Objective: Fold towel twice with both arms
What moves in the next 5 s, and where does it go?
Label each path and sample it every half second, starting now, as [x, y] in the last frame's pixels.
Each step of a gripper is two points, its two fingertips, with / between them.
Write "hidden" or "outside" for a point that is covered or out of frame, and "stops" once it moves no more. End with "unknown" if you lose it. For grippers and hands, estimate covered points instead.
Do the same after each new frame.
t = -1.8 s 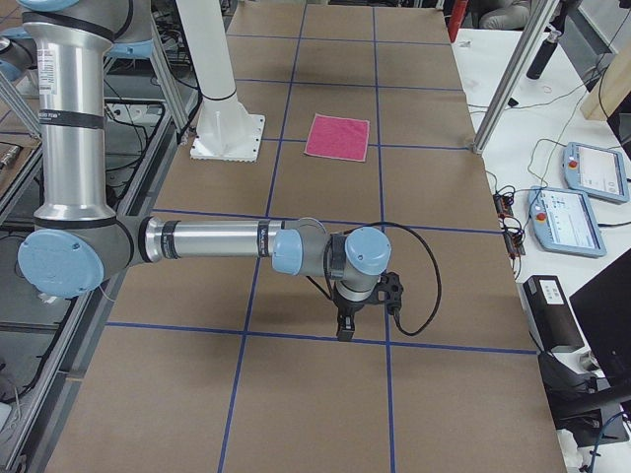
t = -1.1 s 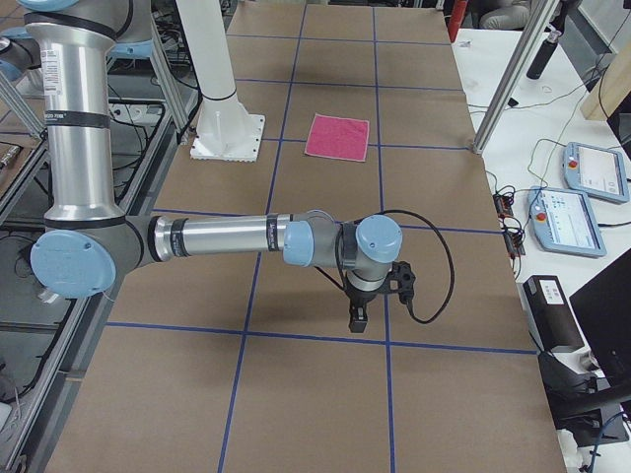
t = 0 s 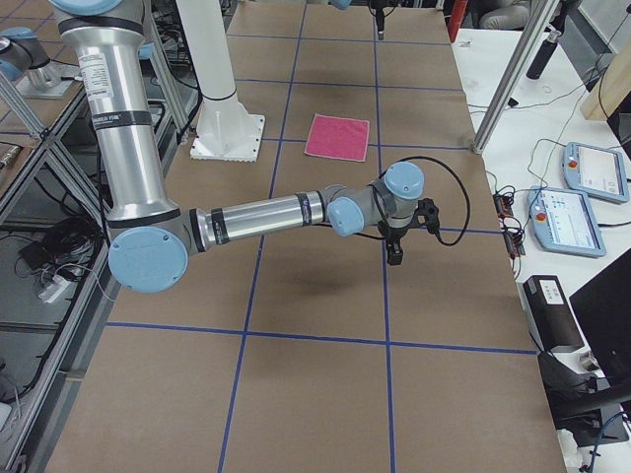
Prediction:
robot's left gripper: [379, 32]/[380, 38] [364, 64]/[369, 69] [334, 88]/[338, 93] [319, 103]/[323, 109] [320, 109]/[324, 116] [321, 111]/[324, 118] [321, 112]/[324, 118] stops
robot's right gripper: [385, 232]/[391, 261] [378, 211]/[383, 238] [371, 174]/[368, 199] [358, 160]/[353, 183] [350, 154]/[345, 176] stops

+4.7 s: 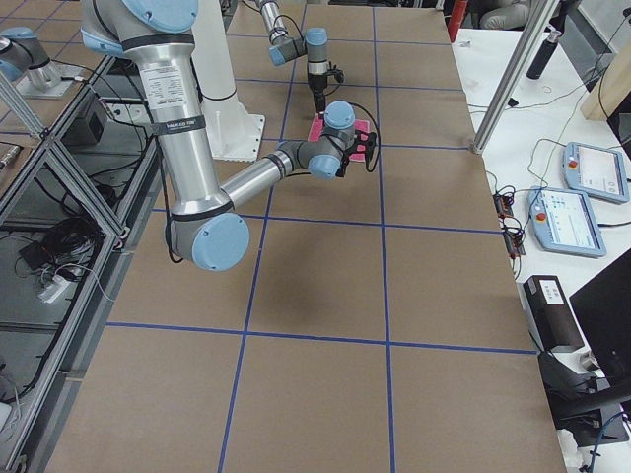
robot's right gripper: [348, 149]/[343, 172] [348, 149]/[343, 172] [348, 149]/[343, 172] [345, 147]/[339, 170] [334, 135]/[327, 155] [321, 133]/[314, 152] [313, 139]/[307, 155] [313, 143]/[307, 157] [311, 147]/[308, 155] [310, 151]/[309, 151] [316, 142]/[316, 142]

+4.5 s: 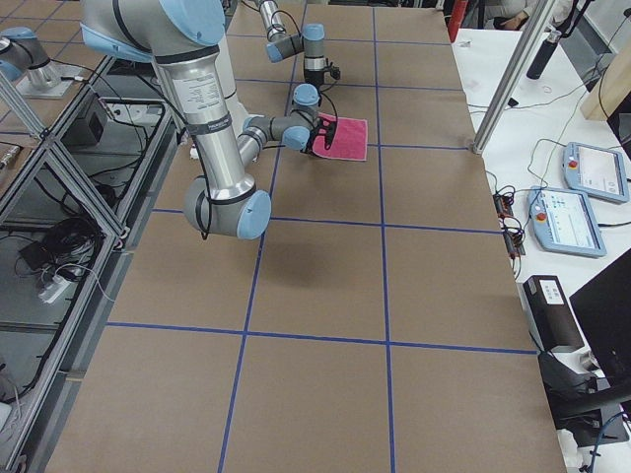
pink and grey towel: [339, 137] [344, 136] [348, 136] [351, 137] [354, 137] stops
robot's left gripper: [315, 115]/[315, 115] [316, 112]/[316, 112] [335, 106]/[335, 106] [346, 108]/[346, 108] [348, 111]/[348, 111] [350, 111]/[350, 112] [354, 112]/[354, 112] [356, 113]/[356, 113] [356, 113]/[356, 113] [356, 113]/[356, 113] [353, 108]/[361, 113]
robot's right gripper: [310, 150]/[309, 151] [317, 141]/[317, 141] [326, 142]/[326, 142] [340, 142]/[340, 142] [352, 145]/[352, 145] [357, 146]/[357, 146] [359, 145]/[359, 145] [361, 145]/[361, 146] [361, 147]/[361, 147] [362, 143]/[360, 148] [368, 134]/[361, 151]

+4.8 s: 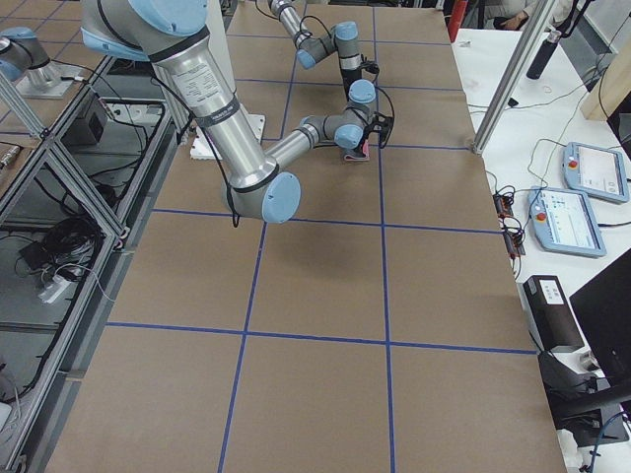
robot's left gripper: [354, 111]/[359, 114] [353, 107]/[362, 112] [348, 116]/[359, 121] [349, 124]/[360, 129] [352, 129]/[364, 134] [361, 135]/[372, 140] [374, 134]/[387, 139] [384, 128]/[397, 132] [395, 104]/[409, 106] [396, 89]/[409, 91] [395, 88]/[408, 91]
robot's right gripper: [365, 139]/[360, 150] [372, 132]/[363, 151] [382, 138]/[374, 158] [389, 148]/[381, 169] [390, 149]/[382, 170] [390, 150]/[382, 171] [390, 151]/[382, 172] [387, 146]/[379, 167] [374, 139]/[365, 158] [369, 134]/[355, 149] [363, 137]/[348, 151]

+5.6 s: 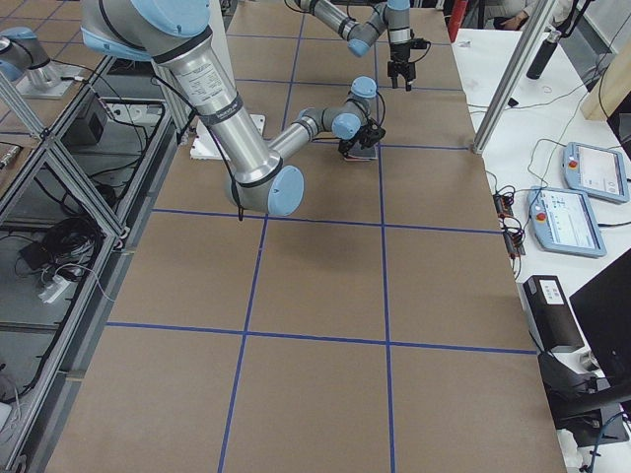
pink and grey towel: [357, 139] [357, 139] [357, 138] [353, 137] [340, 133] [326, 128] [315, 125] stops
robot's left gripper: [395, 88]/[407, 91] [395, 88]/[408, 91] [395, 88]/[407, 91] [395, 88]/[407, 91] [396, 88]/[408, 91] [397, 86]/[409, 89] [396, 85]/[407, 88] [395, 85]/[406, 88] [393, 82]/[403, 86] [377, 69]/[386, 71] [339, 67]/[349, 69]
robot's right gripper: [360, 144]/[345, 155] [357, 148]/[346, 155] [354, 152]/[348, 155] [351, 150]/[351, 150] [339, 139]/[339, 139] [310, 125]/[310, 125] [297, 109]/[296, 109] [301, 101]/[297, 105] [317, 85]/[305, 100] [350, 104]/[337, 122] [368, 131]/[359, 151]

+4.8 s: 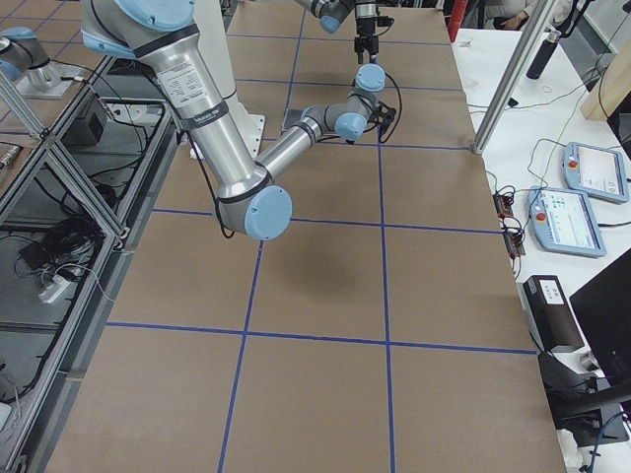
robot's left gripper: [356, 64]/[366, 65] [316, 80]/[325, 82] [294, 97]/[300, 103] [287, 101]/[292, 109] [286, 105]/[290, 111] [287, 108]/[290, 114] [287, 109]/[290, 115] [287, 110]/[290, 115] [288, 112]/[289, 114] [288, 111]/[288, 111] [305, 106]/[305, 106]
robot's right gripper: [364, 124]/[354, 144] [371, 134]/[362, 155] [372, 137]/[363, 158] [371, 139]/[362, 159] stops

